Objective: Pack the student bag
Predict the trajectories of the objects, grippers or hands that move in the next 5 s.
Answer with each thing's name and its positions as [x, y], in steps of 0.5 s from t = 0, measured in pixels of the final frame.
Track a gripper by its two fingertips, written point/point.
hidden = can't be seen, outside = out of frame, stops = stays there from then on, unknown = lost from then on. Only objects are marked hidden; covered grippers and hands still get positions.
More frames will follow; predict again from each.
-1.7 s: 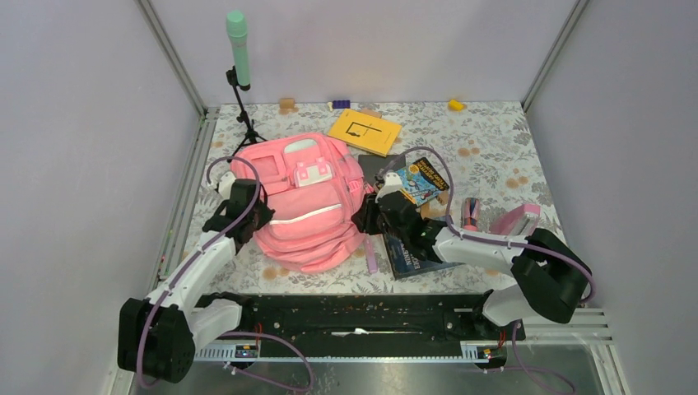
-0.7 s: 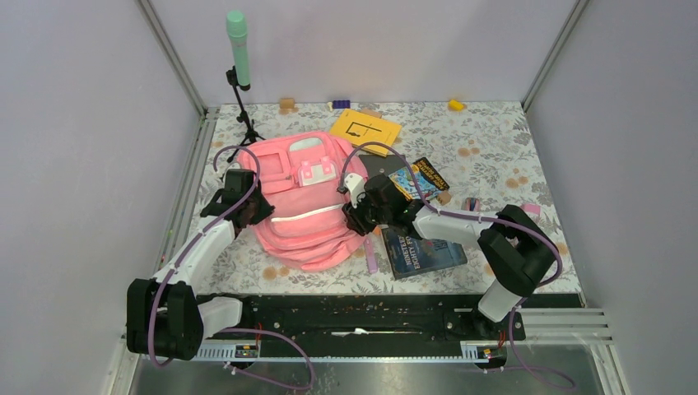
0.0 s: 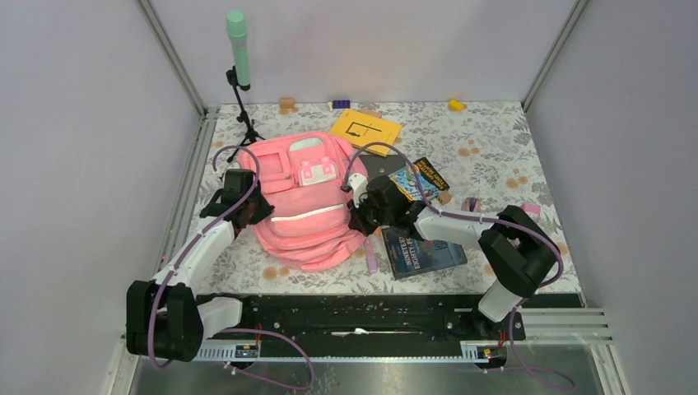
robot's left gripper: [270, 210]/[272, 209] [271, 210]/[272, 209] [271, 209]/[272, 208] [271, 208]/[272, 207] [266, 207]/[274, 202] [257, 198]/[276, 190] [263, 209]/[274, 205] [274, 209]/[274, 209] [272, 206]/[273, 206] stops
robot's right gripper: [350, 225]/[350, 225] [333, 240]/[333, 240] [317, 240]/[317, 240] [292, 242]/[292, 242] [285, 241]/[285, 241] [292, 245]/[292, 245] [297, 246]/[297, 246] [300, 244]/[300, 244] [283, 244]/[283, 244] [275, 241]/[275, 241] [265, 244]/[273, 237]

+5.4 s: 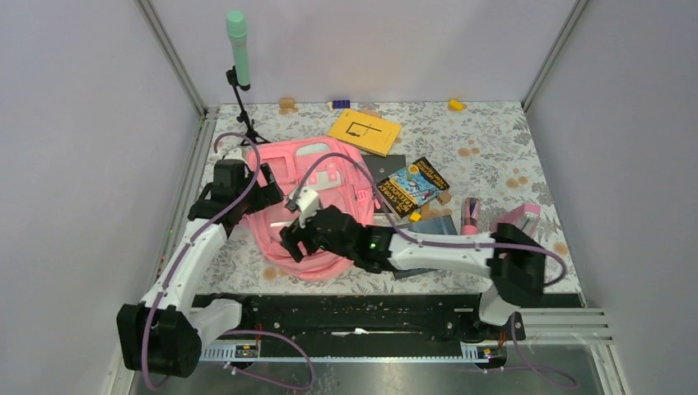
robot's left gripper: [253, 204]/[282, 193] [292, 205]/[321, 215] [300, 212]/[324, 234] [302, 215]/[326, 238] [307, 225]/[328, 249] [300, 220]/[315, 235] [295, 211]/[313, 226] [305, 221]/[322, 241] [302, 220]/[313, 231] [307, 224]/[309, 225] [311, 225]/[312, 226]
robot's right gripper: [281, 241]/[299, 221] [372, 208]/[400, 199] [386, 219]/[413, 213] [384, 224]/[409, 219] [382, 225]/[405, 221] [379, 227]/[402, 224] [377, 233]/[397, 230] [374, 234]/[392, 231] [372, 238]/[388, 235] [372, 240]/[385, 238] [368, 252]/[383, 247]

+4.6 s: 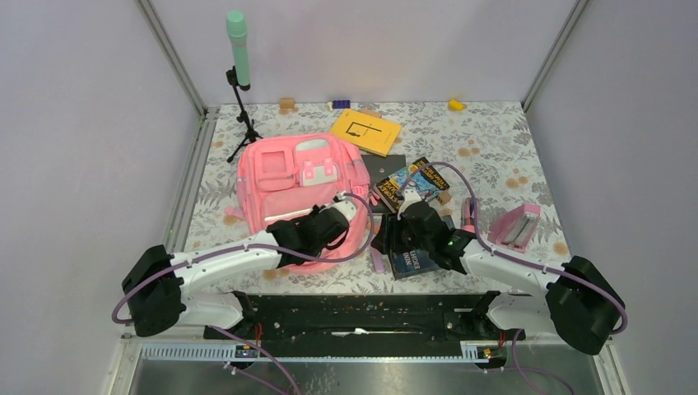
robot's left gripper: [308, 224]/[309, 225] [312, 226]/[313, 226] [316, 230]/[317, 230] [318, 232]/[319, 233] [317, 229]/[323, 235] [314, 227]/[327, 238] [331, 212]/[350, 228] [327, 208]/[346, 225] [327, 209]/[346, 228] [319, 201]/[335, 216] [317, 199]/[322, 204]
robot's right gripper: [371, 244]/[384, 241] [369, 257]/[386, 252] [370, 264]/[385, 259] [370, 264]/[386, 258] [372, 263]/[386, 258] [374, 261]/[384, 258] [381, 260]/[388, 258] [386, 255]/[393, 253] [386, 255]/[393, 253] [388, 256]/[395, 254] [381, 256]/[387, 254]

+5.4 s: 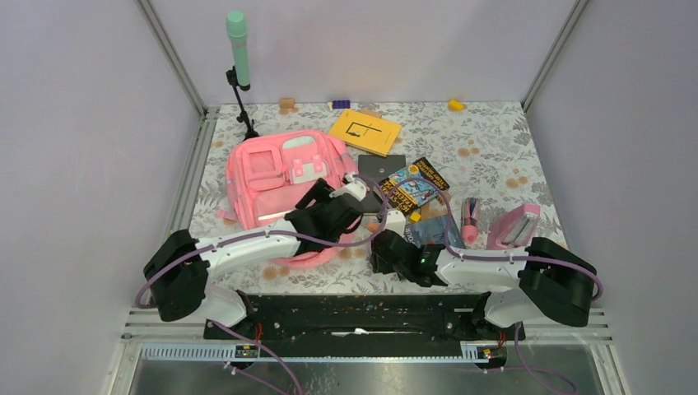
pink backpack: [293, 197] [294, 197] [296, 197] [297, 197] [297, 197] [311, 209] [320, 219] [317, 218] [300, 216] [268, 217] [263, 218]
orange highlighter: [374, 229] [374, 229] hidden hidden [374, 229] hidden hidden hidden hidden [347, 226] [347, 226]
robot's left gripper: [307, 196]/[328, 211] [267, 206]/[300, 206] [236, 206]/[271, 201] [227, 210]/[261, 203] [226, 210]/[261, 203] [268, 205]/[296, 210] [303, 222]/[326, 237] [313, 225]/[319, 229] [284, 209]/[286, 209] [259, 211]/[261, 211] [261, 216]/[263, 216]
robot's right gripper: [371, 260]/[381, 258] [362, 254]/[381, 242] [309, 238]/[316, 214] [307, 232]/[308, 211] [306, 222]/[306, 222] [325, 207]/[325, 207] [336, 223]/[336, 223] [334, 220]/[334, 220] [359, 214]/[374, 199] [371, 255]/[387, 247] [363, 266]/[377, 259]

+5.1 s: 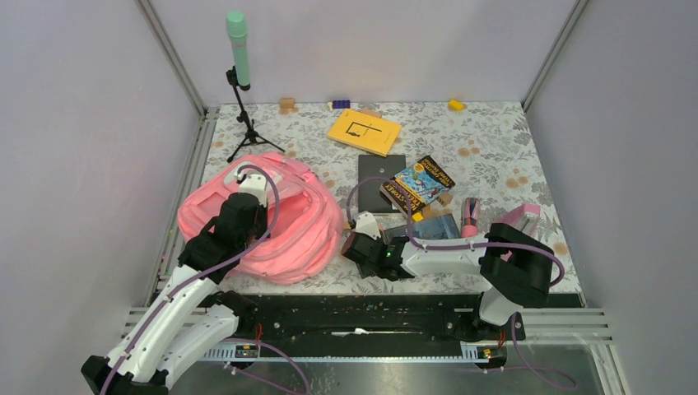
pink backpack: [263, 218] [263, 218] [272, 219] [282, 220] [288, 220] [287, 219] [287, 219] [280, 218] [258, 217] [242, 217] [242, 217]
robot's left gripper: [262, 216]/[263, 216] [265, 218]/[267, 218] [274, 219]/[276, 219] [285, 222]/[286, 222] [287, 222]/[288, 223] [288, 220]/[289, 220] [288, 220]/[289, 221] [280, 216]/[281, 217] [250, 213]/[252, 213] stops
robot's right gripper: [364, 265]/[377, 259] [369, 264]/[376, 262] [361, 248]/[368, 245] [318, 245]/[325, 242] [308, 233]/[315, 233] [300, 215]/[306, 217] [295, 213]/[309, 216] [306, 215]/[321, 213] [344, 225]/[360, 217] [343, 241]/[355, 232] [346, 241]/[358, 232]

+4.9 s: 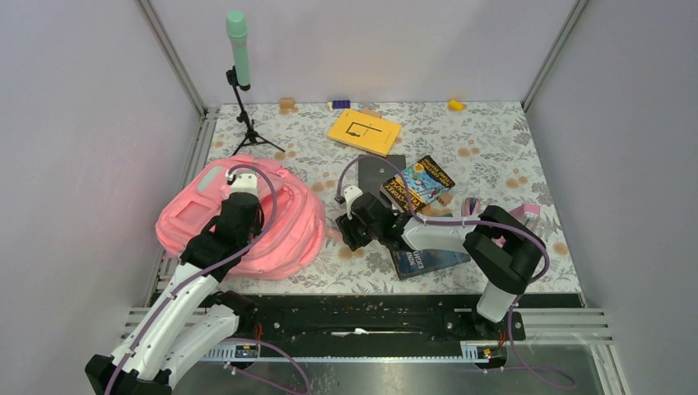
pink backpack: [242, 217] [242, 217] [242, 217] [244, 217] [259, 216] [279, 214] [294, 214] [298, 215] stops
orange highlighter: [342, 237] [342, 237] [342, 237] [342, 235] [353, 228] [360, 223] [336, 237] [329, 232] [318, 224] stops
robot's left gripper: [248, 216]/[250, 216] [249, 216]/[251, 216] [250, 216]/[251, 216] [251, 217]/[253, 217] [262, 218]/[264, 219] [286, 213]/[287, 213] [302, 218]/[303, 219] [304, 219]/[306, 220] [304, 220]/[305, 221] [304, 220]/[305, 221] [298, 217]/[299, 217]
robot's right gripper: [345, 240]/[356, 231] [345, 247]/[355, 236] [343, 249]/[352, 239] [345, 246]/[350, 241] [362, 244]/[368, 240] [365, 235]/[372, 232] [339, 249]/[346, 248] [326, 240]/[332, 242] [322, 218]/[327, 222] [318, 214]/[330, 221] [321, 214]/[335, 215]

